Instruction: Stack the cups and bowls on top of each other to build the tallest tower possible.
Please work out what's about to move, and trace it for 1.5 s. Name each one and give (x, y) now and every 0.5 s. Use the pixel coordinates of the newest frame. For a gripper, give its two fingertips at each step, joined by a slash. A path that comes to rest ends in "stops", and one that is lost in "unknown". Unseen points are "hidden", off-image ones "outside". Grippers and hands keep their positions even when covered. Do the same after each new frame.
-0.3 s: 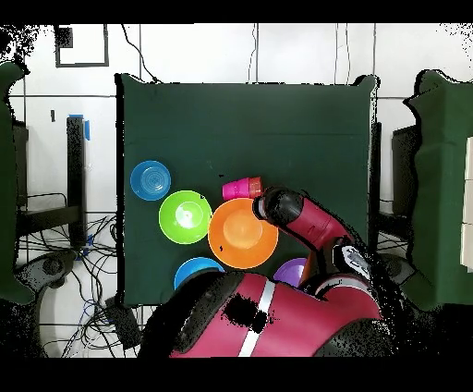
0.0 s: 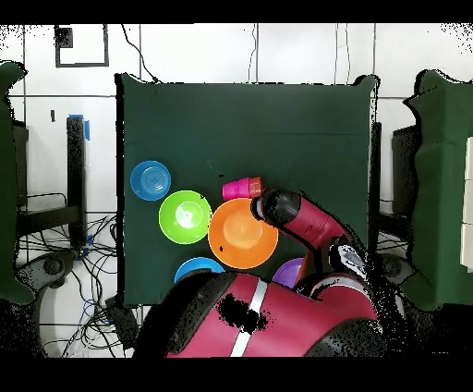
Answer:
gripper: (275, 198)/(278, 210) (276, 199)/(279, 212) (277, 198)/(281, 211) (284, 200)/(284, 202)

